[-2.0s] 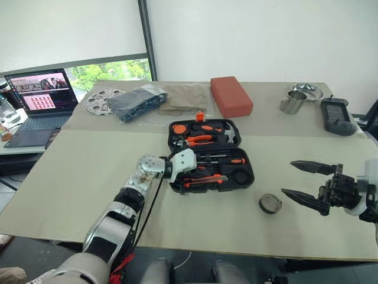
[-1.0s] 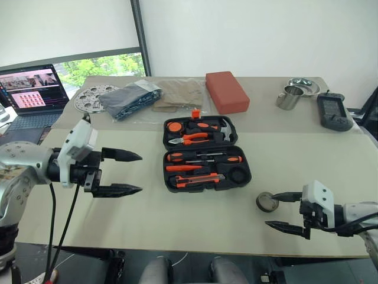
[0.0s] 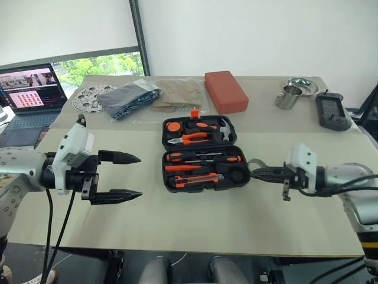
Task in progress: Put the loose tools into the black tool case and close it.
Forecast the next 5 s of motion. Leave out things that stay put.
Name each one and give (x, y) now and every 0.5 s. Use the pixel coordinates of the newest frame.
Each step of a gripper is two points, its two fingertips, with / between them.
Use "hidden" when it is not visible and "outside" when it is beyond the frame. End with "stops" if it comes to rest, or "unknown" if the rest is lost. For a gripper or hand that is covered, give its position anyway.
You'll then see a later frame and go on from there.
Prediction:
roll of black tape: (256, 167) (242, 170) (237, 175) (237, 175) (237, 175) (237, 175) (237, 175) (237, 175) (233, 181) (232, 183) hidden
black tool case with orange latch: (206, 154) (206, 154) (206, 154) (206, 154) (206, 154) (205, 154) (203, 151) (203, 149) (203, 151) (203, 160) (204, 169)
left gripper: (141, 161)/(142, 193) (139, 161)/(142, 194) (135, 161)/(140, 193) (135, 141)/(150, 153) (147, 132)/(157, 138) (158, 124)/(162, 126) (161, 127)/(164, 130) (163, 130)/(165, 134) (162, 133)/(164, 136) (153, 135)/(159, 143) (138, 131)/(153, 150)
right gripper: (252, 171)/(250, 175) (239, 171)/(237, 176) (235, 164)/(231, 185) (249, 136)/(236, 149) (240, 134)/(232, 141) (232, 134)/(230, 136) (233, 133)/(231, 135) (234, 132)/(233, 134) (241, 140)/(240, 142) (248, 160)/(246, 167) (255, 194)/(254, 209)

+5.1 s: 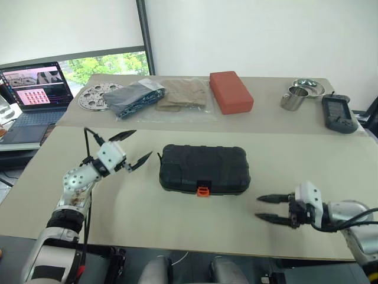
black tool case with orange latch: (204, 170) (200, 165) (200, 153) stops
left gripper: (136, 130)/(152, 151) (187, 121)/(197, 148) (191, 128)/(204, 147) (193, 128)/(206, 146) (193, 129)/(207, 146) (198, 132)/(210, 151) stops
right gripper: (256, 199)/(255, 214) (228, 185)/(222, 197) (235, 158)/(224, 166) (219, 169)/(207, 175) (217, 168)/(207, 174) (217, 170)/(209, 174) (215, 169)/(209, 172) (216, 169)/(208, 172) (219, 169)/(210, 173) (217, 171)/(212, 173) (215, 170)/(210, 173)

